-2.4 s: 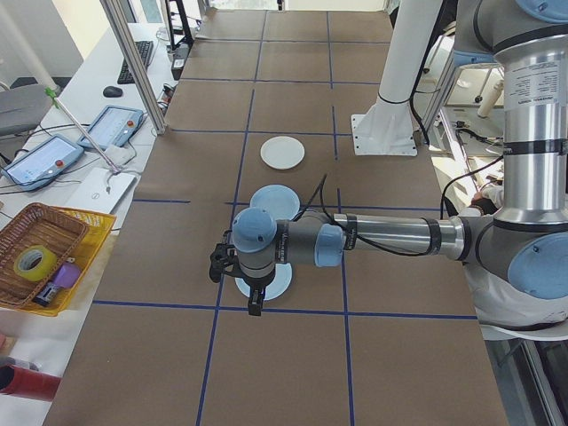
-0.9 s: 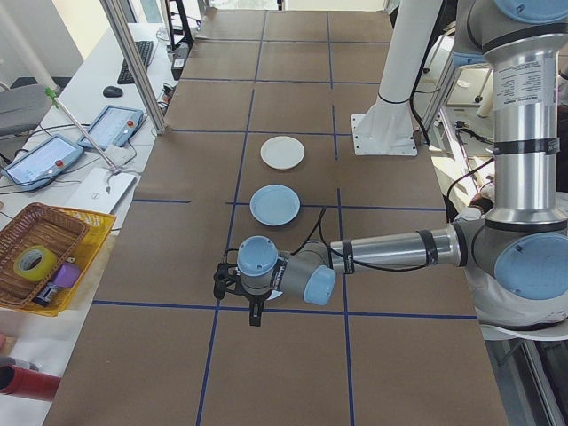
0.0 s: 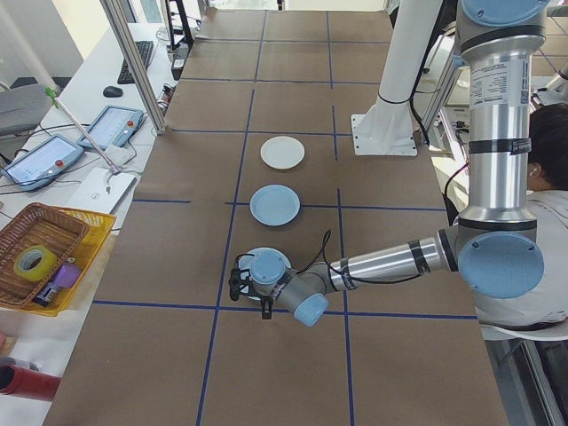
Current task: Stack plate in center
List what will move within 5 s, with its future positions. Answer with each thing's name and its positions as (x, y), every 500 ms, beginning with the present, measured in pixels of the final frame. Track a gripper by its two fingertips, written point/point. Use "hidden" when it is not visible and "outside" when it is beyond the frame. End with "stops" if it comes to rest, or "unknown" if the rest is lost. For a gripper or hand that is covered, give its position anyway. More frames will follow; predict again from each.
light blue plate: (264, 274) (264, 274) (261, 259) (258, 242) (257, 226) (262, 217) (267, 207) (271, 200) (272, 202) stops
robot gripper: (264, 318)/(270, 318) (262, 314)/(268, 314) (257, 295)/(265, 298) (252, 274)/(261, 282) (249, 256)/(259, 266) (251, 242)/(261, 250) (254, 229)/(263, 234) (256, 215)/(265, 217) (256, 198)/(265, 199) (256, 181)/(265, 182) (260, 171)/(269, 172)

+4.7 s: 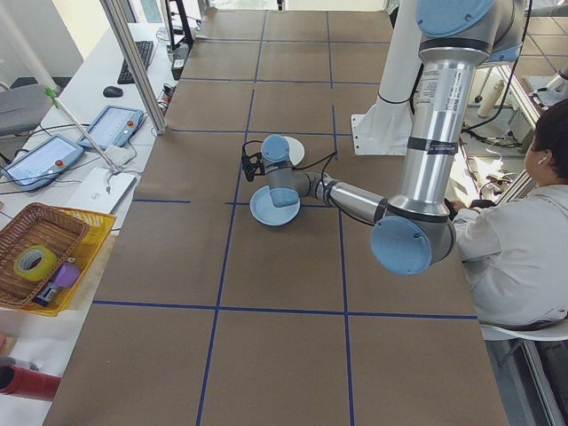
white plate: (282, 153) (282, 153) (282, 153) (282, 153) (282, 153) (283, 161) (283, 171) (278, 184) (274, 198) (273, 203) (273, 203)
robot gripper: (257, 172)/(265, 173) (263, 170)/(272, 170) (270, 167)/(278, 168) (274, 165)/(283, 166) (275, 164)/(284, 165) (272, 173)/(280, 175) (267, 184)/(276, 186) (263, 198)/(272, 201) (258, 212)/(267, 215) (255, 217)/(265, 221) (254, 217)/(264, 221)

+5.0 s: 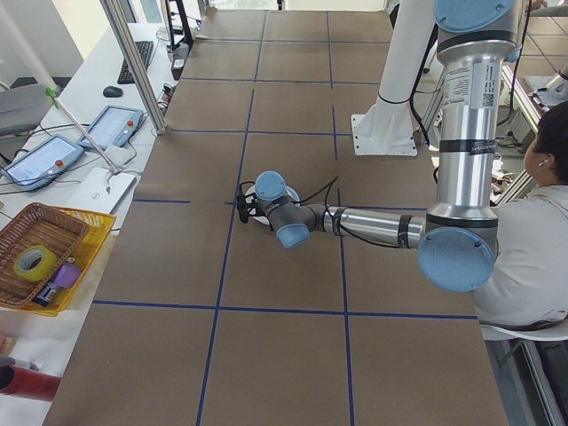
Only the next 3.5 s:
robot gripper: (254, 217)/(264, 221) (252, 240)/(261, 243) (251, 264)/(258, 265) (248, 284)/(255, 284) (244, 297)/(251, 298) (240, 310)/(247, 311) (239, 316)/(246, 317) (239, 317)/(247, 318)

